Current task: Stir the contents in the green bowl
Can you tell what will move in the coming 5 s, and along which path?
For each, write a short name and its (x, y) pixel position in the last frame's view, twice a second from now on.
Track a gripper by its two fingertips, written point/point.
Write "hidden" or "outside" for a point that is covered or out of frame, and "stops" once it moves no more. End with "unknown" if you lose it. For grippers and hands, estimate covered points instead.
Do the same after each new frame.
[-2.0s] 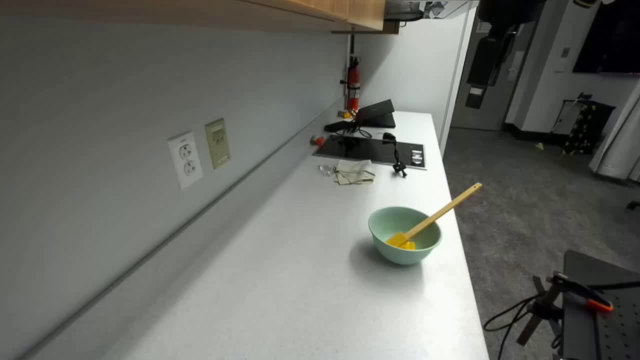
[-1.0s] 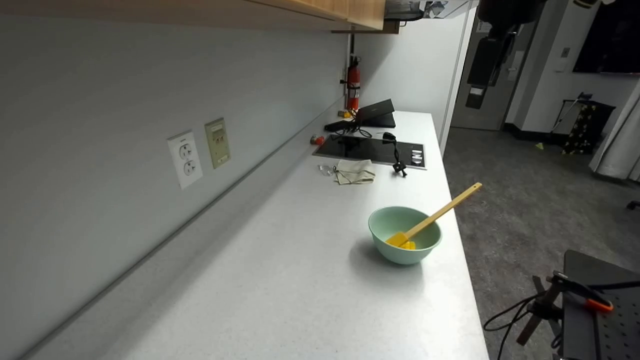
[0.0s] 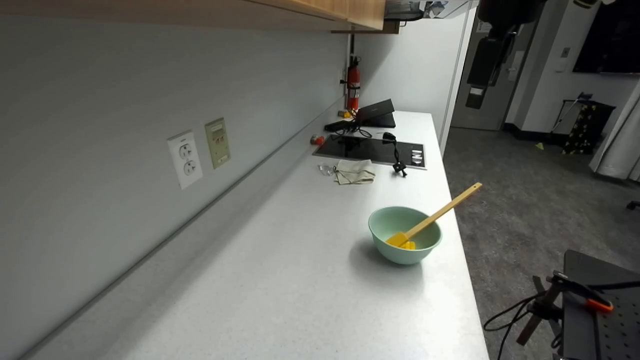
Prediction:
gripper: (488, 84)/(473, 105) (487, 91)/(472, 112) (475, 117)/(462, 138) (470, 146)/(462, 170) (470, 149)/(463, 172) (457, 153)/(458, 178) (433, 163)/(444, 187) (431, 168)/(445, 192) (425, 181)/(451, 202) (428, 182)/(459, 200) (430, 185)/(459, 203)

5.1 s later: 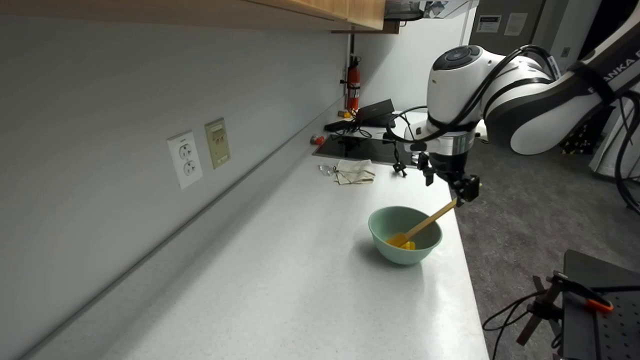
yellow spatula with wooden handle: (432, 216) (432, 216) (432, 216) (432, 216) (425, 211) (405, 197) (405, 206) (407, 204) (396, 193) (394, 191) (398, 203)
green bowl: (404, 235) (404, 235) (404, 235) (405, 235) (405, 235) (388, 230) stops
yellow food pieces: (403, 245) (403, 245) (403, 245) (403, 245) (403, 244) (386, 239) stops
gripper: (430, 184)/(459, 203) (436, 187)/(463, 207) (444, 193)/(468, 209) (453, 200)/(461, 206) (451, 194)/(456, 198) (430, 175)/(435, 179) (429, 181)/(435, 185) (426, 173)/(432, 176) (414, 161)/(420, 165) (412, 156)/(417, 160) (415, 168)/(420, 171)

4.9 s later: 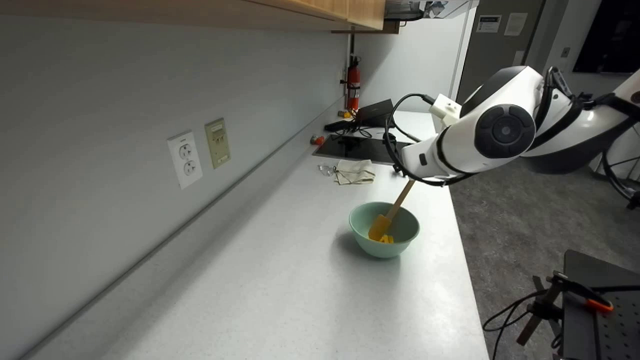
gripper: (415, 166)/(420, 169) (416, 171)/(421, 175) (415, 165)/(421, 168) (411, 157)/(416, 160) (409, 160)/(414, 164) (405, 161)/(411, 164) (406, 163)/(412, 166) (413, 172)/(418, 176) (417, 176)/(423, 180) stops

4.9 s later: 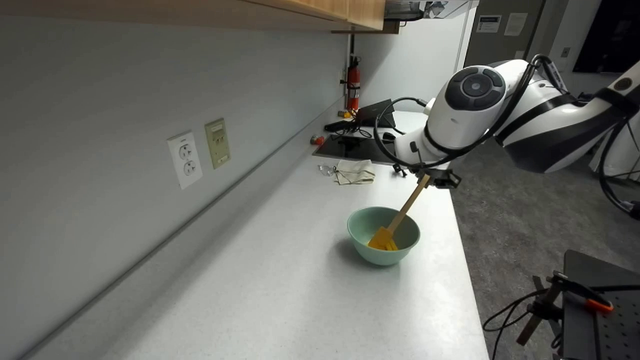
yellow spatula with wooden handle: (405, 208) (397, 203) (394, 194) (402, 203) (406, 208) (405, 211) (396, 204) (394, 194) (397, 197) (398, 205) (400, 207)
gripper: (420, 181)/(426, 185) (415, 174)/(420, 177) (409, 164)/(414, 167) (414, 171)/(419, 174) (419, 181)/(425, 184) (421, 185)/(426, 189) (416, 178)/(421, 182) (412, 164)/(418, 168) (412, 166)/(417, 169) (412, 175)/(417, 178) (414, 181)/(419, 184)

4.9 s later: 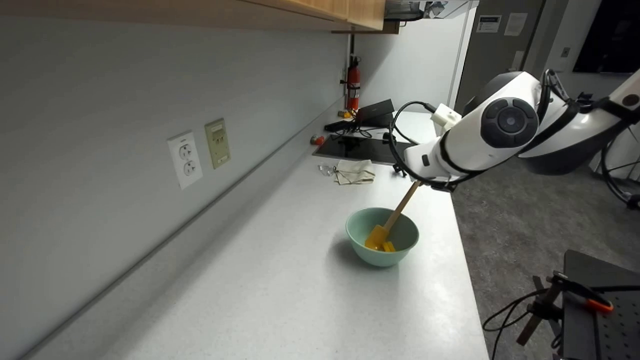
yellow spatula with wooden handle: (400, 207) (399, 206) (393, 200) (393, 196) (400, 205) (405, 214) (405, 218) (401, 216) (398, 211) stops
gripper: (413, 179)/(419, 183) (415, 181)/(420, 185) (412, 174)/(418, 178) (410, 167)/(415, 170) (414, 178)/(419, 182) (420, 188)/(425, 191) (422, 193)/(428, 196) (421, 187)/(426, 191) (419, 181)/(424, 185) (421, 184)/(426, 188) (422, 186)/(426, 190)

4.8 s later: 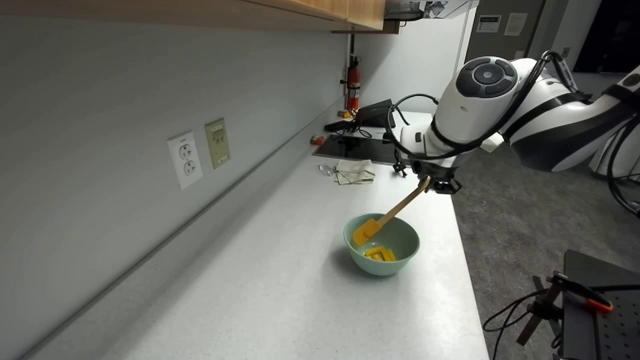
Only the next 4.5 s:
yellow spatula with wooden handle: (396, 209) (400, 213) (403, 218) stops
gripper: (421, 185)/(426, 189) (424, 192)/(429, 196) (422, 194)/(437, 208) (420, 181)/(445, 205) (429, 166)/(452, 187) (432, 144)/(449, 164) (436, 135)/(454, 155) (441, 135)/(461, 155) stops

